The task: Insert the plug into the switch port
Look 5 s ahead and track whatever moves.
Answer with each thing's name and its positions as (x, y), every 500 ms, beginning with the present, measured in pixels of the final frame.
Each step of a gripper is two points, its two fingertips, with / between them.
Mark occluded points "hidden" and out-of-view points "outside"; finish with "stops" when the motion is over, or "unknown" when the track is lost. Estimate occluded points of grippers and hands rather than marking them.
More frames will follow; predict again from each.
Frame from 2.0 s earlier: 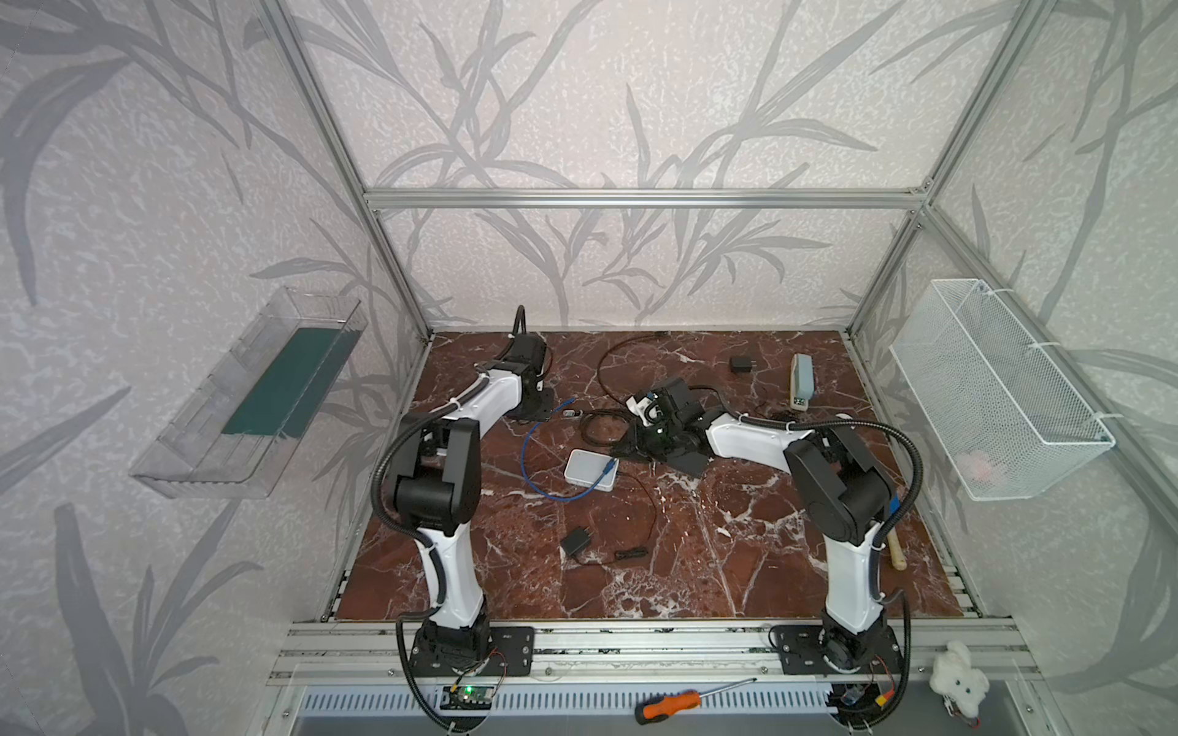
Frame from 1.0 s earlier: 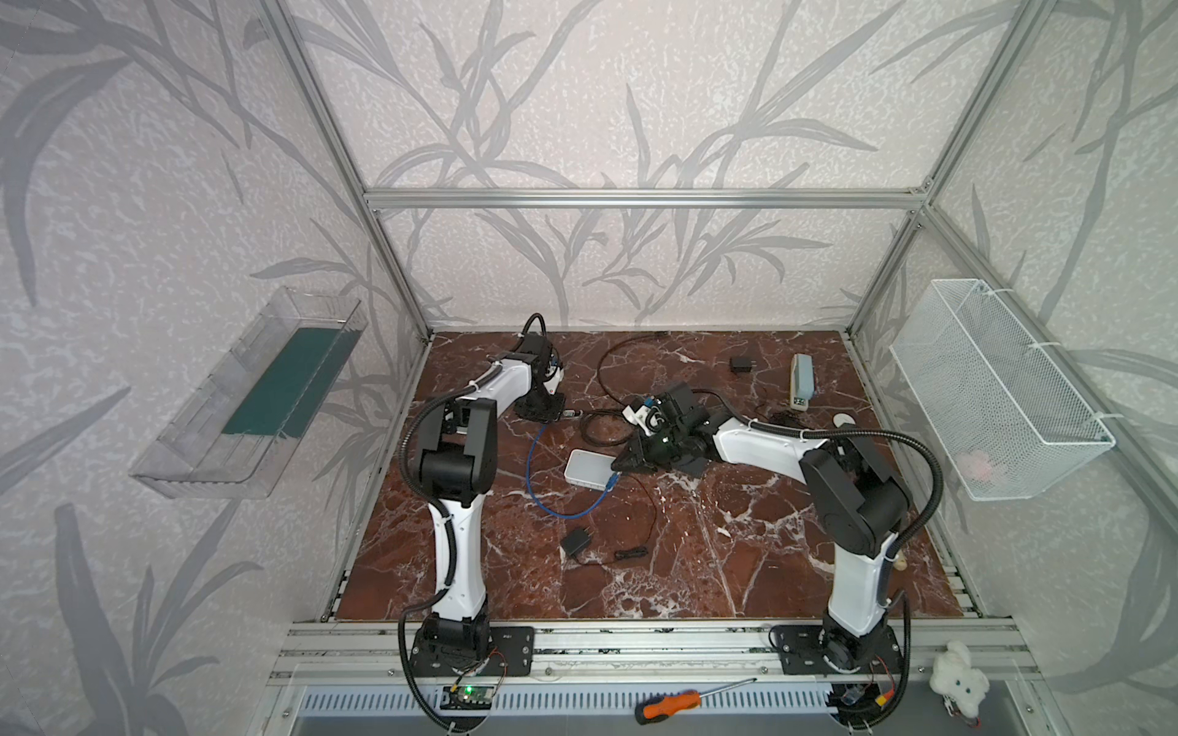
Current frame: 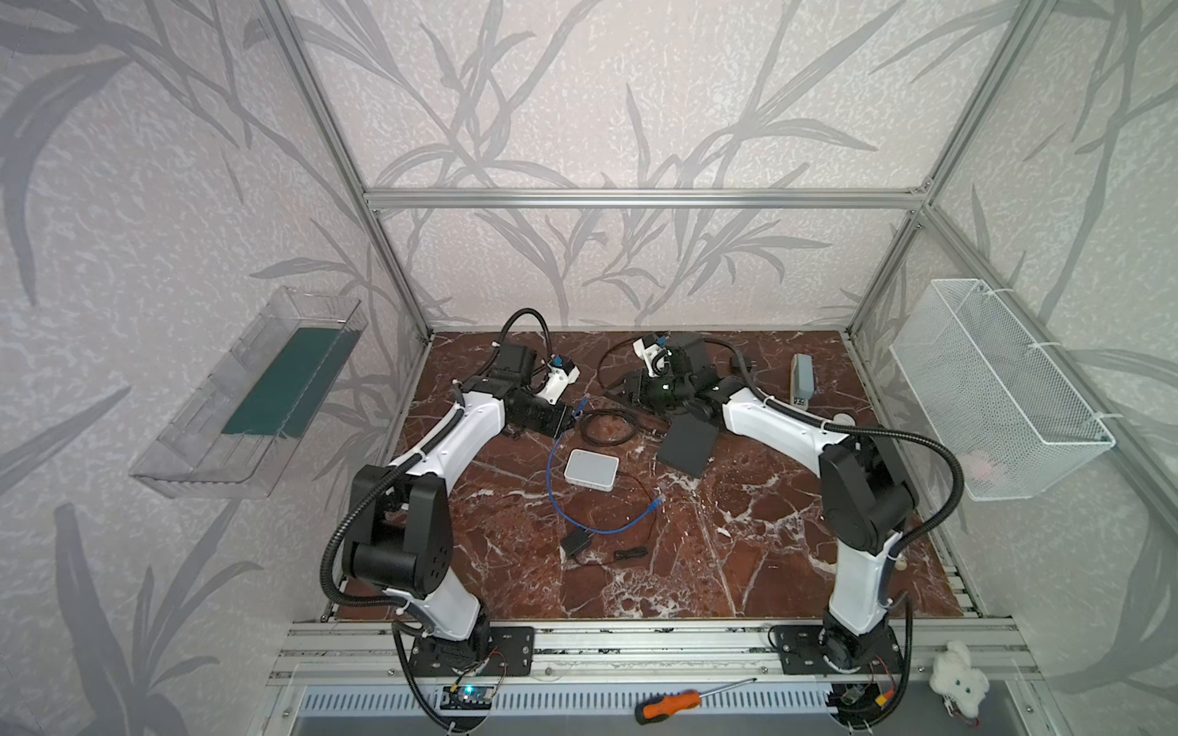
blue ethernet cable: (591, 484) (595, 488) (596, 488) (596, 488) (596, 489) (589, 505) (583, 516) (583, 521) stops
black power adapter: (576, 543) (576, 543) (576, 543) (576, 545) (576, 546) (578, 560) (582, 571) (585, 576) stops
left gripper: (576, 414)/(574, 420) (582, 420)/(578, 425) (583, 421)/(580, 427) (587, 421)/(583, 427) (587, 423)/(583, 428) (567, 453)/(561, 456) (554, 473)/(547, 475) (554, 478)/(547, 480) (549, 488)/(542, 489) (552, 484)/(544, 486) (557, 477)/(550, 479)
right gripper: (611, 399)/(607, 386) (613, 407)/(607, 392) (604, 414)/(600, 401) (602, 416)/(598, 407) (601, 417)/(597, 408) (600, 429)/(593, 416) (608, 464)/(596, 447) (609, 486)/(596, 464) (606, 492)/(593, 471) (606, 489)/(593, 470) (608, 481)/(595, 463)

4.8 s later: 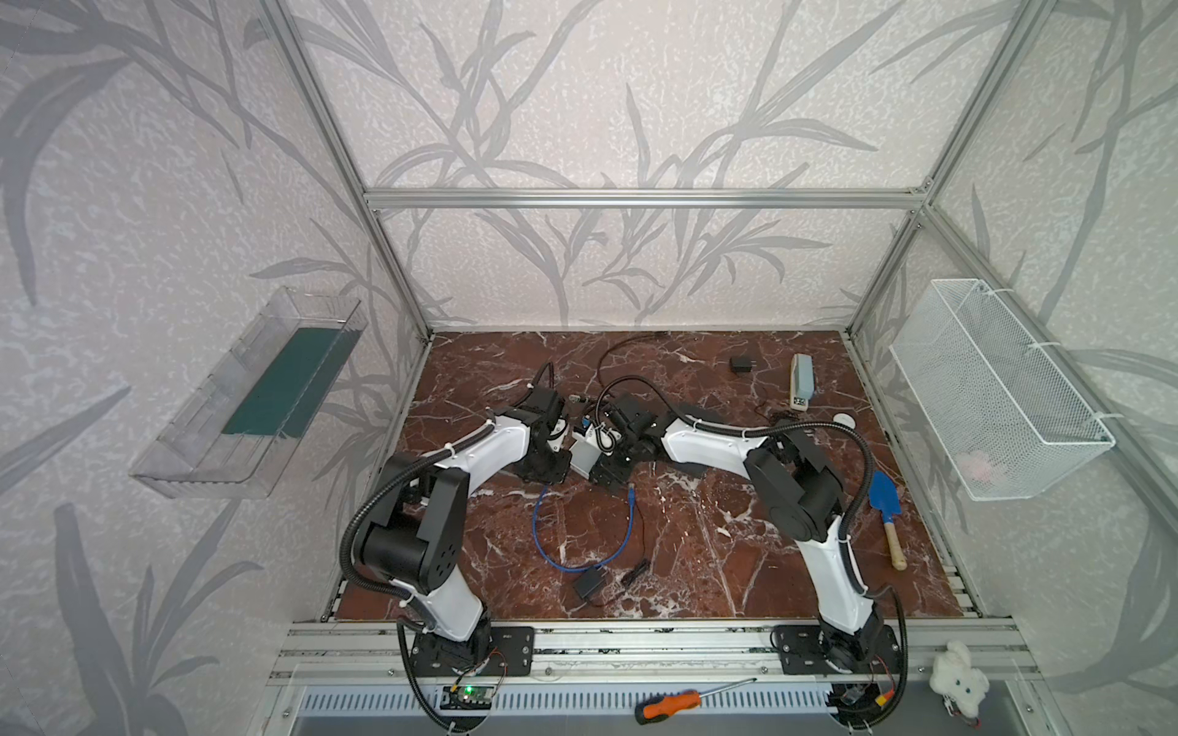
left gripper: (554, 480)/(547, 482) (561, 471)/(554, 475) (563, 469)/(556, 473) (565, 467)/(558, 471) (568, 462)/(561, 466) (574, 446)/(568, 451) (578, 436)/(572, 442) (578, 436)/(572, 442) (578, 437)/(572, 442) stops
right gripper: (606, 486)/(593, 467) (611, 473)/(598, 456) (613, 468)/(600, 452) (615, 464)/(602, 447) (619, 453)/(607, 436) (634, 417)/(623, 402) (631, 400)/(622, 386) (606, 410)/(599, 399) (601, 416)/(596, 407) stops

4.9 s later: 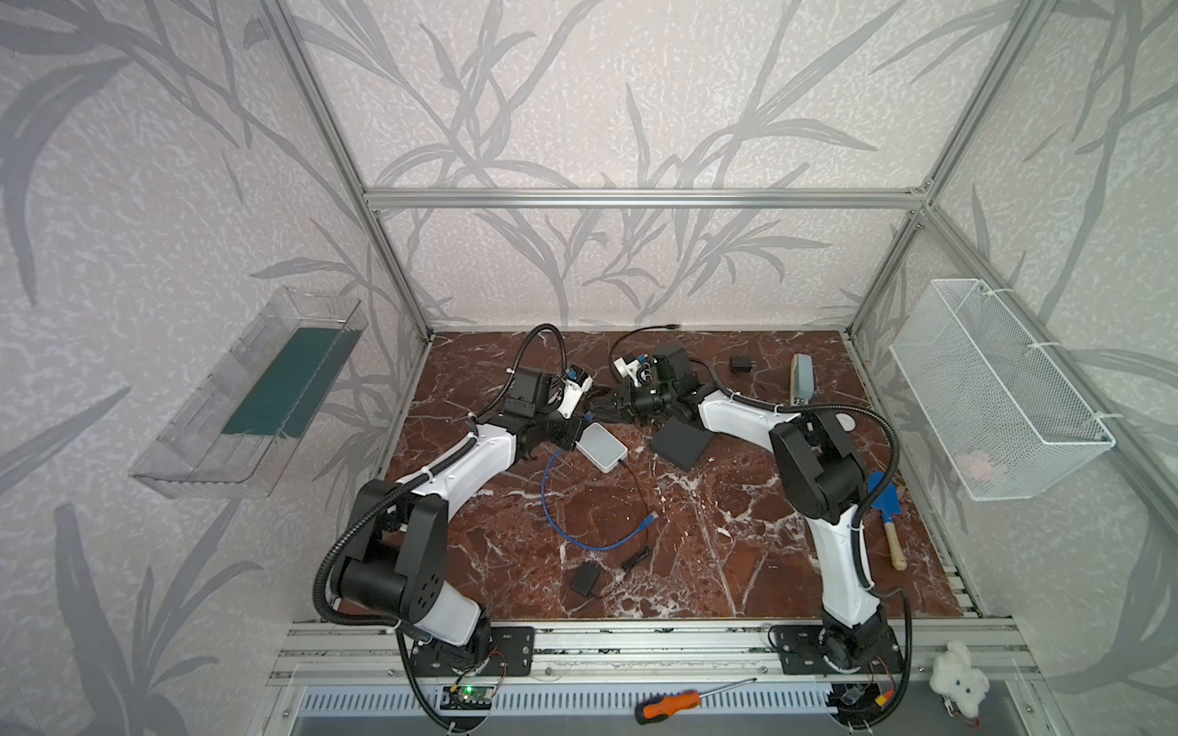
blue ethernet cable: (585, 506) (583, 518) (580, 530) stops
left gripper: (574, 442)/(569, 447) (572, 457)/(565, 462) (569, 473)/(561, 477) (571, 472)/(564, 476) stops
right gripper: (598, 420)/(595, 410) (612, 427)/(606, 416) (626, 434)/(617, 421) (622, 437)/(611, 425) (618, 439)/(606, 428) stops

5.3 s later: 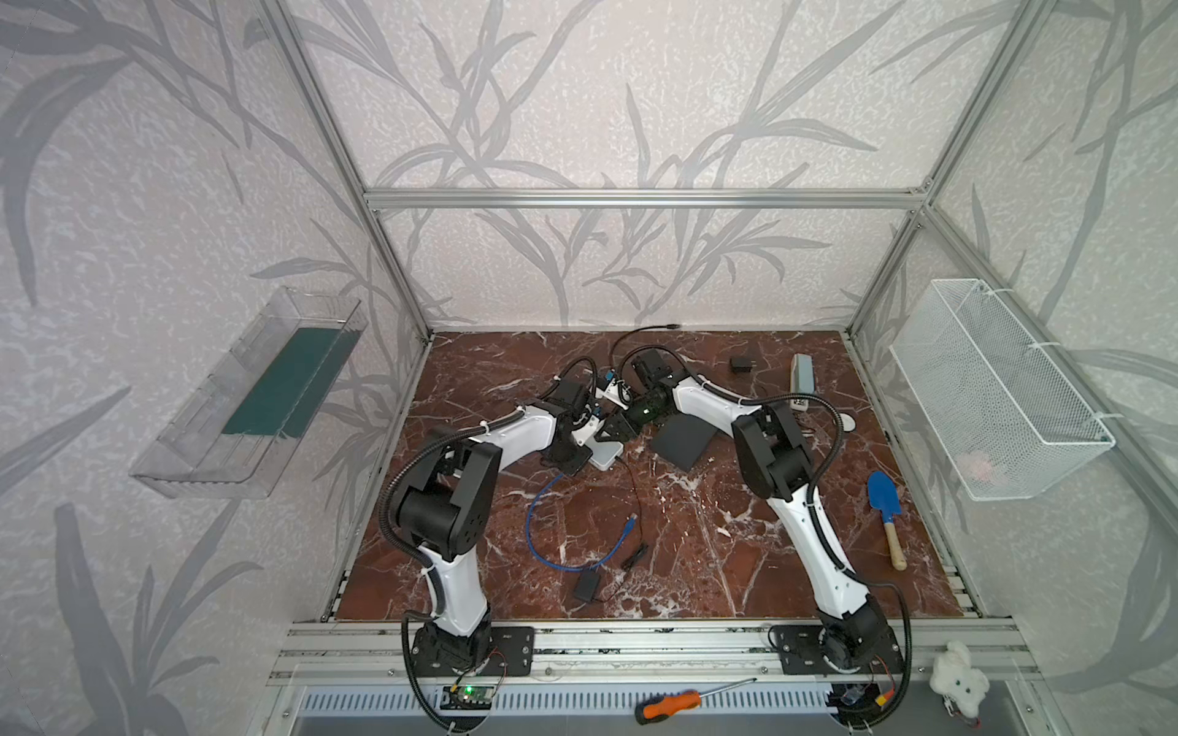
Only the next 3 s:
left gripper: (582, 467)/(569, 471) (587, 437)/(574, 446) (542, 411)/(536, 428) (513, 422)/(513, 445) (517, 434)/(517, 458) stops
right gripper: (613, 442)/(600, 434) (613, 426)/(600, 417) (663, 418)/(653, 403) (722, 439)/(717, 418) (758, 471)/(754, 447) (756, 466)/(752, 441) (755, 464)/(751, 438)

